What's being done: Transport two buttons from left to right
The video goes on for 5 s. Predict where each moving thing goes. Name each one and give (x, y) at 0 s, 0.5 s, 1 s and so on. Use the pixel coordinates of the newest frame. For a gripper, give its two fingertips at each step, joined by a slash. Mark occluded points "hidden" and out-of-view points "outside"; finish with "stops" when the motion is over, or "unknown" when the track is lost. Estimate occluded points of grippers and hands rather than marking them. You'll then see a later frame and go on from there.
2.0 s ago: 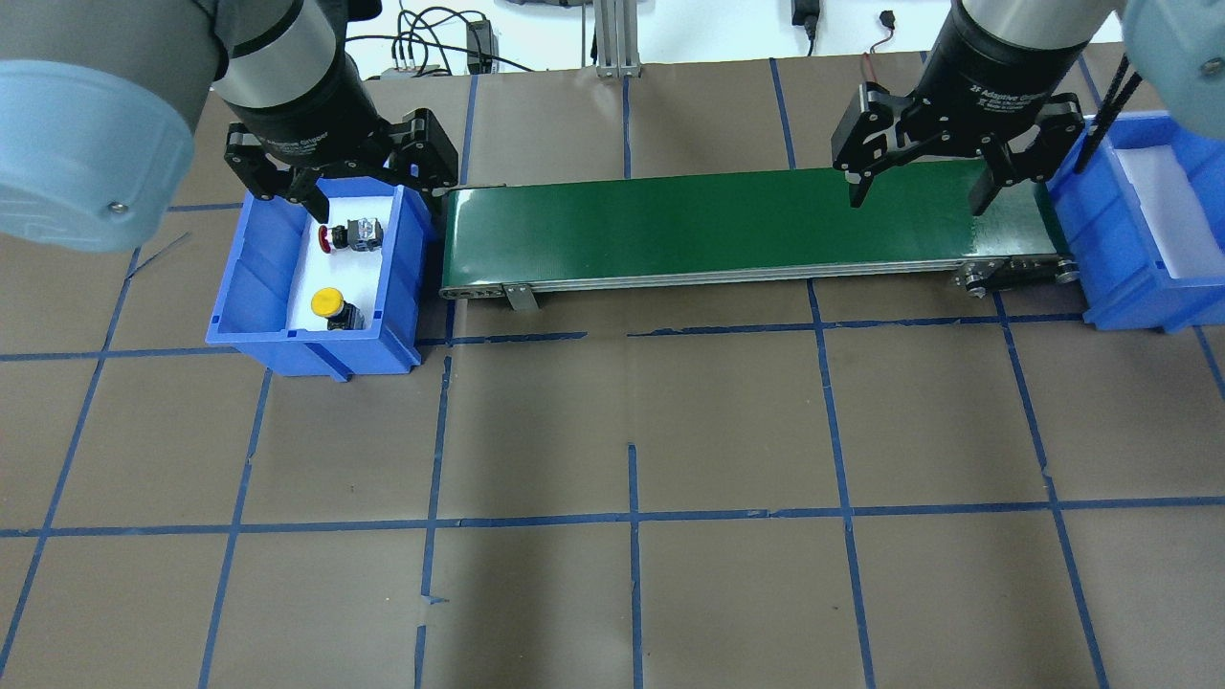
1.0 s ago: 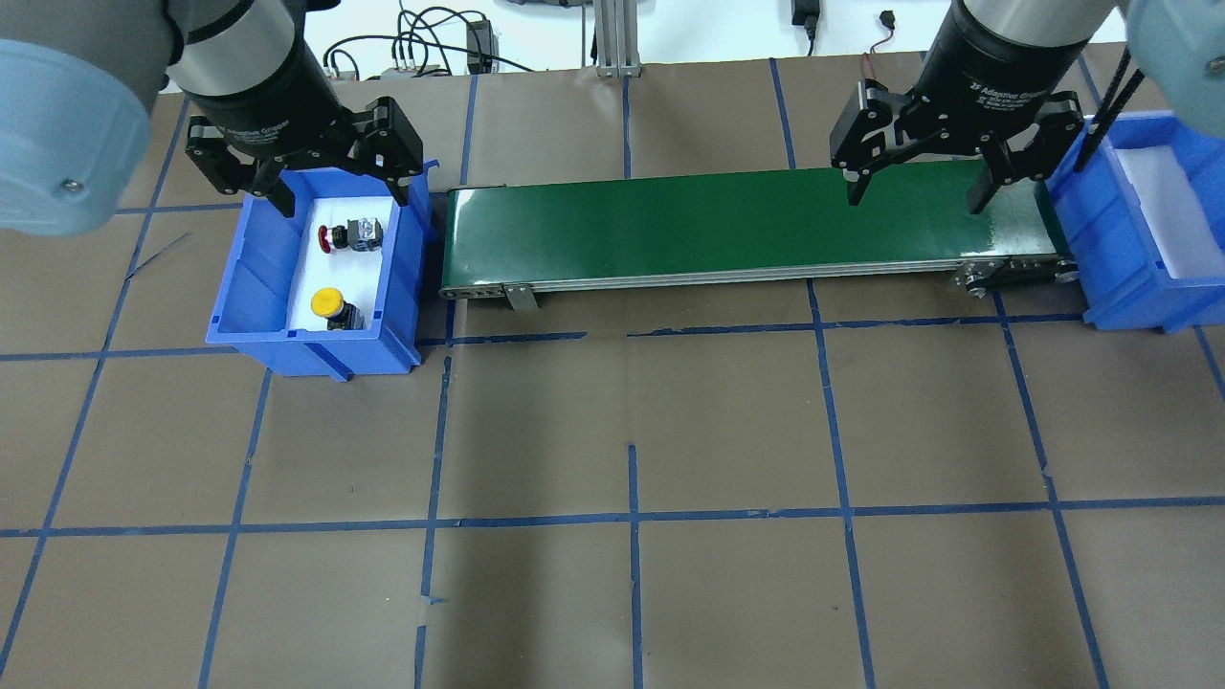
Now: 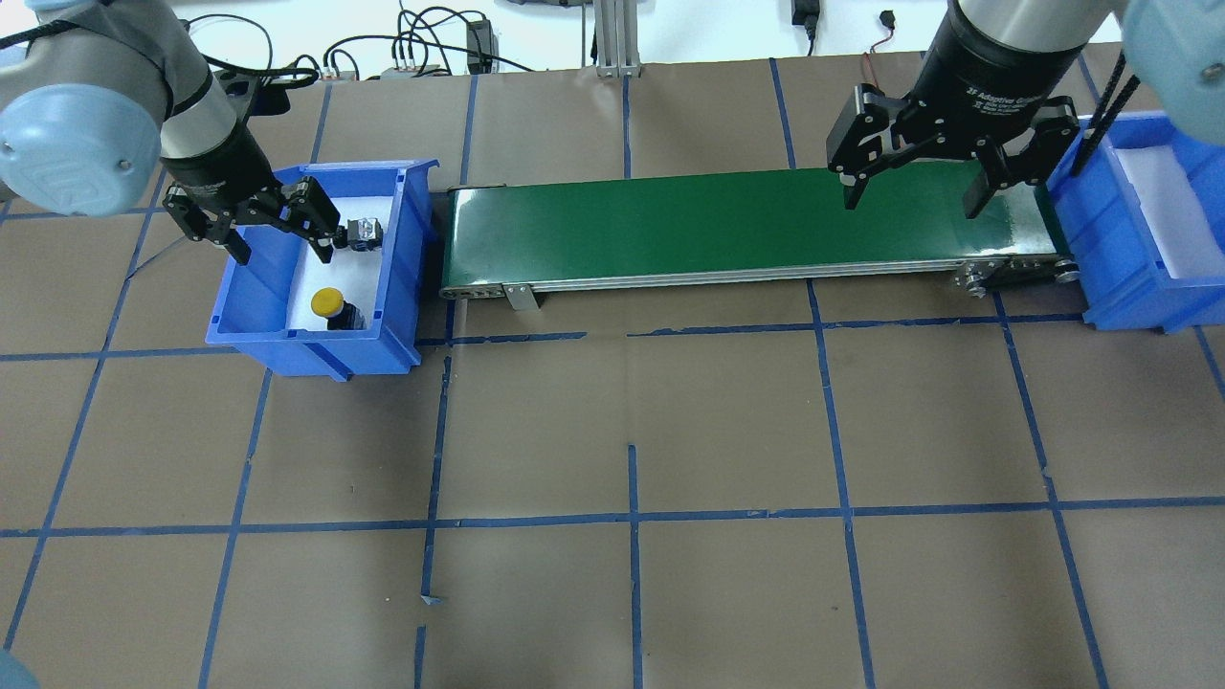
yellow push button: (335, 308) (335, 308) (335, 308) (333, 307) (340, 288) (367, 227) (423, 188) (498, 200) (517, 212) (525, 212) (533, 212)
robot's left gripper: (250, 257)/(326, 255) (274, 272)/(342, 269) (291, 298)/(357, 294) (306, 305)/(356, 303) (309, 288)/(339, 286) (297, 207)/(329, 205) (408, 181)/(440, 179) (487, 194)/(517, 195) (499, 207)/(528, 208) (480, 190)/(545, 193) (419, 154)/(493, 156)

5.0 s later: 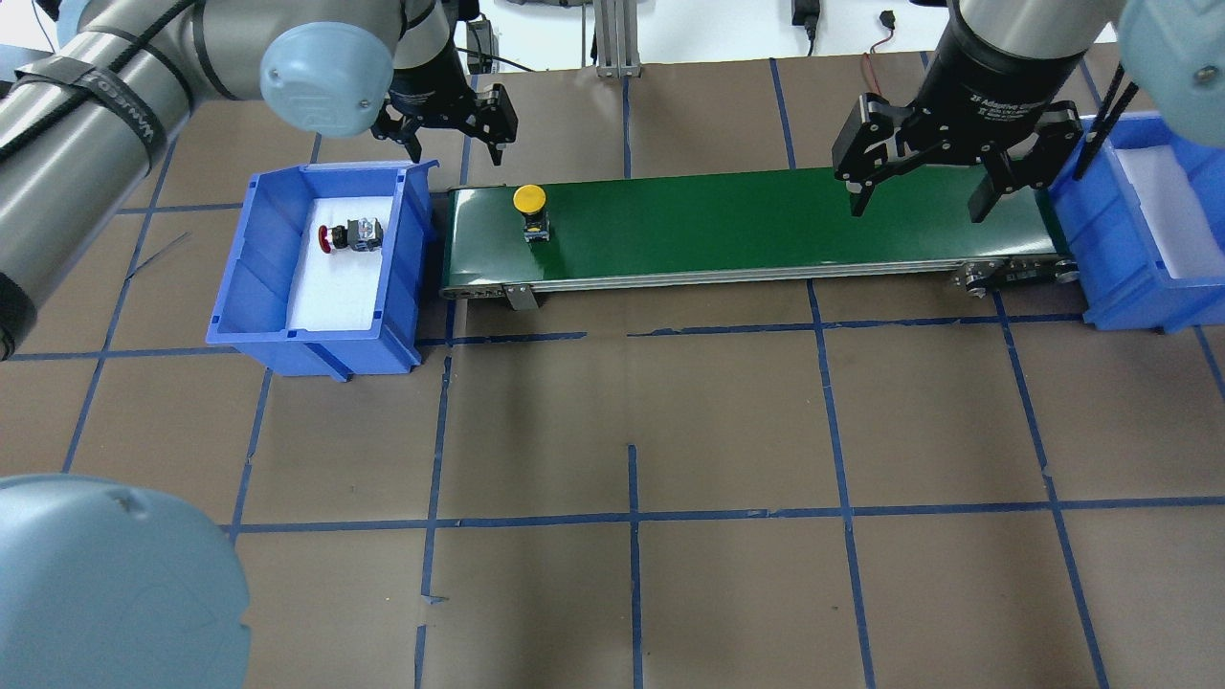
yellow push button: (532, 212) (541, 212) (551, 211) (560, 211) (571, 211) (581, 209) (587, 209) (599, 209) (607, 208) (616, 207) (625, 207)
red push button: (350, 235) (350, 235) (350, 235) (350, 235) (350, 235) (350, 228) (350, 198) (373, 162) (419, 179) (464, 196) (507, 213)
robot's left gripper: (423, 155)/(497, 157) (337, 142)/(404, 157) (297, 173)/(342, 206) (316, 203)/(339, 245) (325, 212)/(343, 254) (335, 224)/(344, 246) (304, 180)/(311, 199) (368, 163)/(377, 183) (421, 191)/(441, 201) (489, 214)/(512, 214) (496, 226)/(519, 224)
robot's right gripper: (859, 208)/(968, 214) (860, 208)/(968, 214) (857, 201)/(966, 206) (853, 193)/(959, 196) (850, 186)/(954, 189) (851, 188)/(955, 190) (852, 188)/(955, 191) (856, 187)/(960, 189) (873, 176)/(974, 181) (893, 168)/(993, 176) (894, 172)/(994, 180)

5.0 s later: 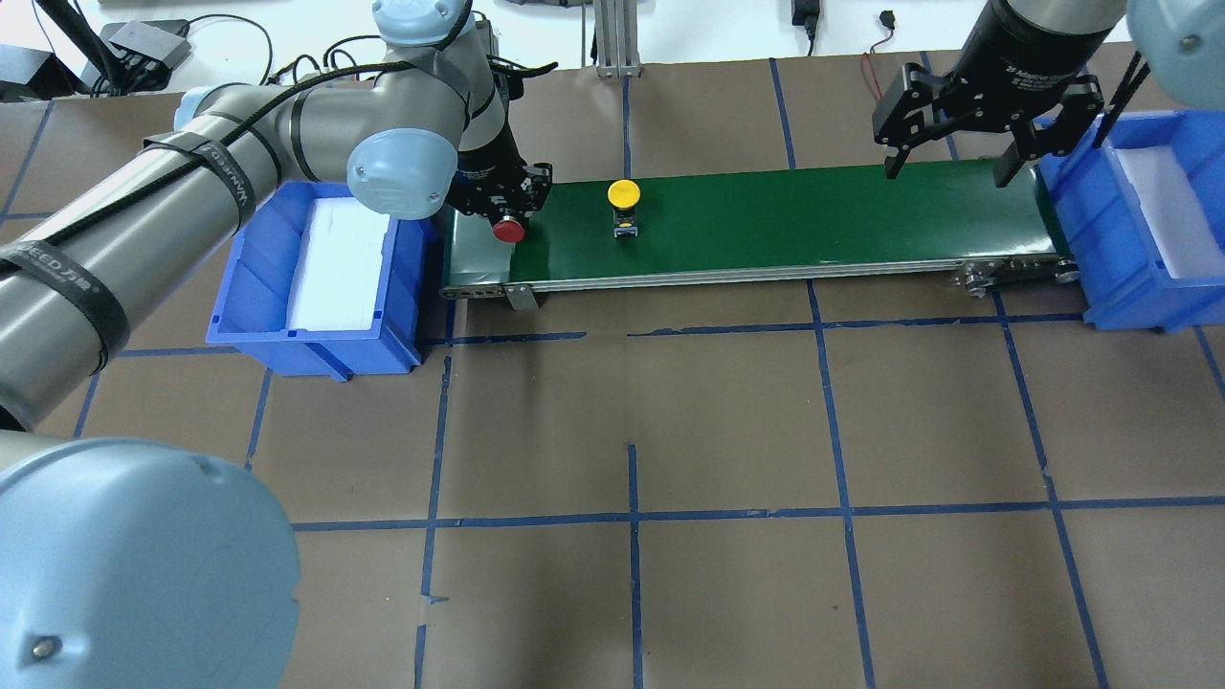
yellow push button: (624, 207) (636, 207) (647, 207) (659, 205) (664, 205) (676, 205) (687, 205) (696, 203) (703, 203) (711, 203) (723, 202)
red push button: (507, 212) (502, 226) (511, 224) (521, 221) (527, 220) (538, 219) (550, 218) (558, 218) (564, 218) (571, 218) (583, 218)
robot's left gripper: (496, 225)/(520, 223) (491, 237)/(514, 235) (470, 218)/(519, 213) (411, 193)/(493, 184) (357, 218)/(454, 208) (341, 230)/(440, 220) (320, 226)/(420, 214) stops
robot's right gripper: (894, 172)/(994, 180) (893, 174)/(993, 182) (889, 174)/(989, 182) (872, 180)/(971, 185) (838, 177)/(925, 184) (800, 190)/(876, 194) (780, 198)/(850, 204) stops

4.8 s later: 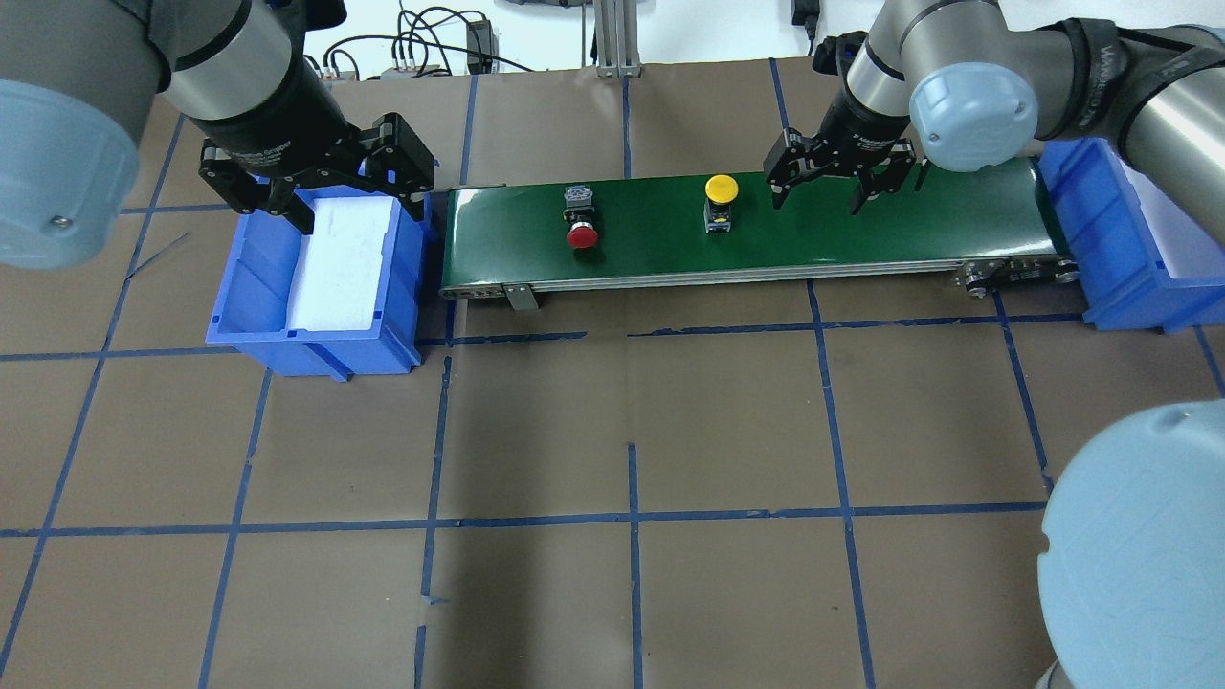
yellow push button: (720, 203) (729, 202) (738, 201) (748, 201) (756, 201) (765, 201) (773, 201) (782, 201) (791, 200) (800, 199) (809, 199)
red push button: (580, 218) (589, 217) (598, 216) (606, 216) (615, 216) (624, 216) (632, 214) (641, 214) (649, 214) (658, 214) (667, 212)

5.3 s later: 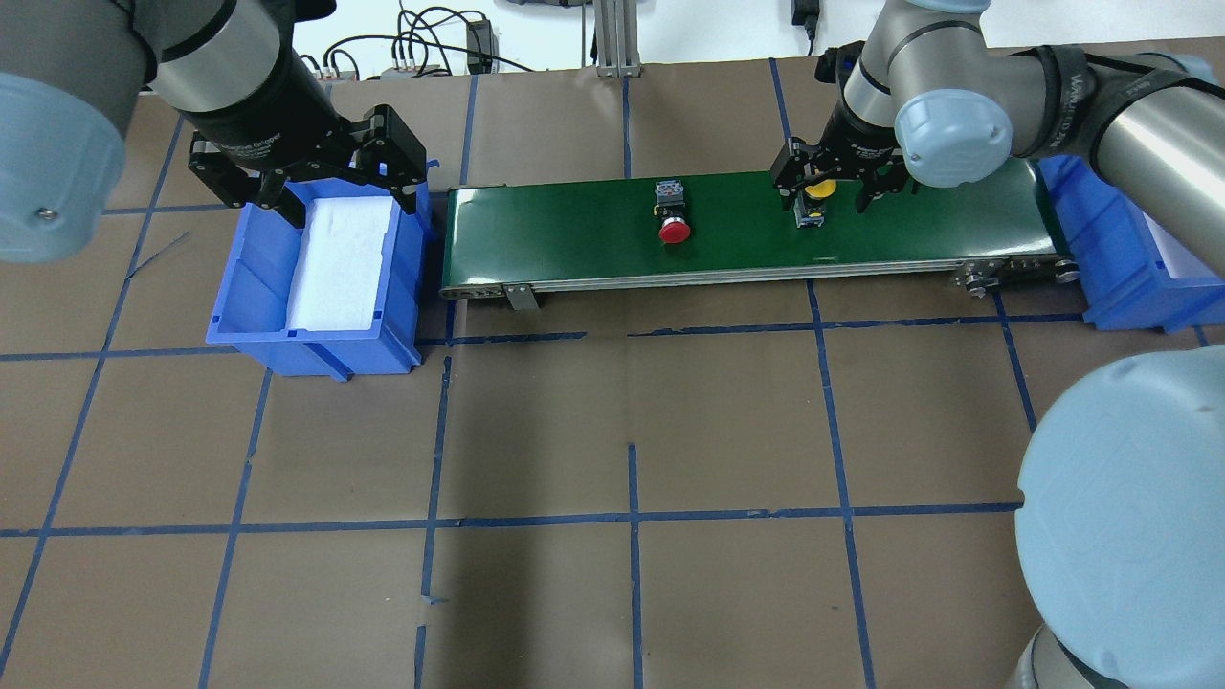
yellow push button: (814, 199) (823, 199) (833, 197) (911, 159) (1018, 131) (1169, 131) (1181, 162) (1192, 193) (1190, 207) (1180, 212) (1179, 212)
red push button: (672, 212) (681, 212) (689, 212) (699, 211) (709, 211) (717, 210) (726, 210) (735, 209) (746, 208) (757, 207) (766, 207)
robot's right gripper: (789, 204)/(857, 208) (798, 198)/(858, 201) (814, 205)/(844, 207) (848, 165)/(875, 165) (983, 136)/(1011, 135) (1154, 136)/(1183, 133) (1204, 186)/outside (1189, 206)/(1214, 204) (1172, 218)/(1199, 216) (1159, 190)/(1222, 184) (1081, 134)/(1149, 121)

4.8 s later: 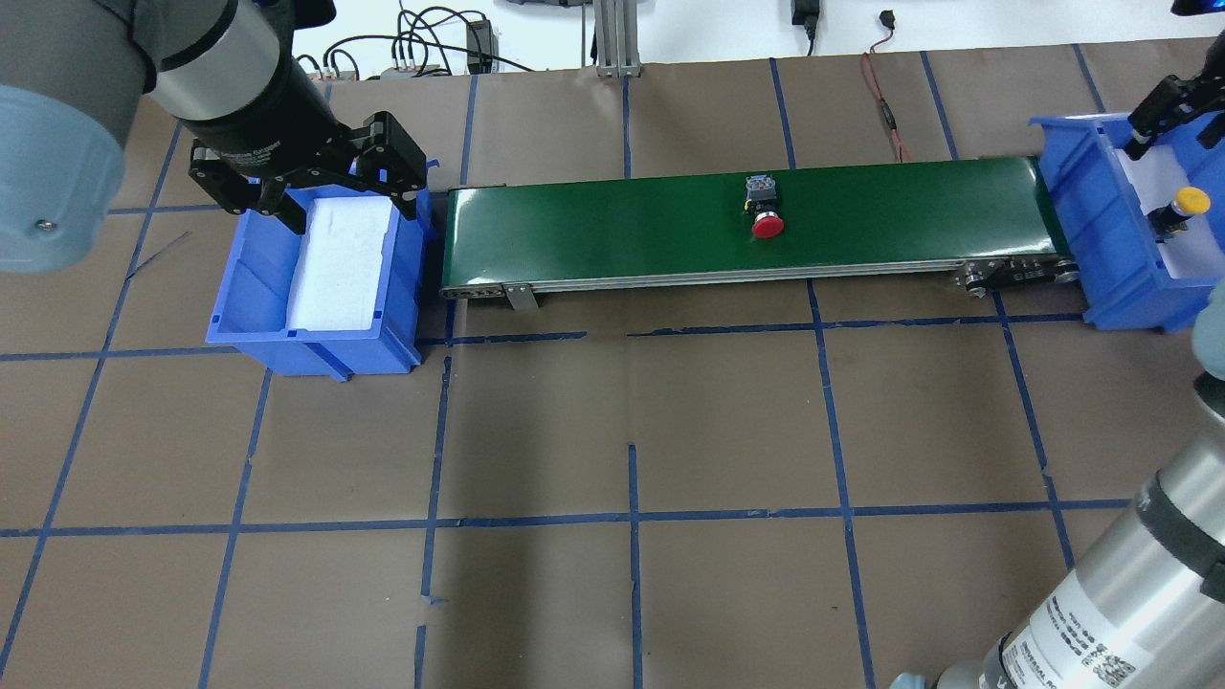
red push button: (764, 207) (771, 207) (785, 205) (795, 205) (811, 190) (912, 153) (1064, 119) (1172, 120) (1167, 127) (1158, 156) (1150, 174)
robot's right gripper: (1127, 149)/(1195, 138) (977, 127)/(1042, 109) (819, 164)/(882, 143) (775, 202)/(834, 182) (789, 192)/(820, 184) (841, 139)/(870, 133) (1027, 101)/(1061, 97) (1153, 99)/(1188, 96) (1144, 117)/(1176, 113) (1144, 137)/(1175, 135) (1133, 154)/(1163, 152)

